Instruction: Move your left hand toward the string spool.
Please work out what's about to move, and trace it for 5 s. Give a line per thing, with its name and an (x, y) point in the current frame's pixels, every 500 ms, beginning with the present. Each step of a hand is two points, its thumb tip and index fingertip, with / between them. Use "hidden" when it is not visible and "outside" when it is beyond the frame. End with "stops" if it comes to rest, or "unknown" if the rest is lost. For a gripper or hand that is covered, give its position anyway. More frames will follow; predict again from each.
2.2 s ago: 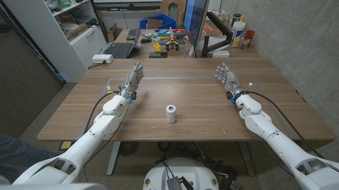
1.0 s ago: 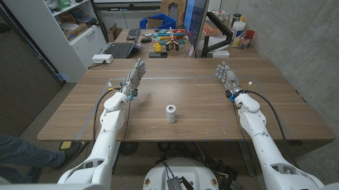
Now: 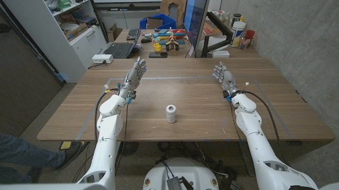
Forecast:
left robot hand: (139, 58)/(145, 60) (139, 58)/(144, 60) (141, 59)/(145, 60) (142, 60)/(146, 61) (144, 61)/(147, 61) (147, 64)/(150, 62) (150, 67)/(153, 65) (154, 70)/(156, 67) (157, 73)/(159, 69) (160, 75)/(161, 70) (162, 77)/(163, 72)

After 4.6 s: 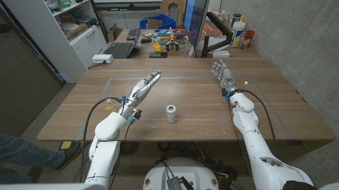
left robot hand: (160, 75)/(162, 71) (163, 78)/(164, 72) (165, 80)/(165, 74) (168, 83)/(167, 75) (170, 85)/(168, 76) (171, 88)/(168, 78) (174, 91)/(170, 80) (178, 95)/(173, 82) (180, 98)/(175, 84) (180, 101)/(177, 86) (181, 103)/(178, 88)

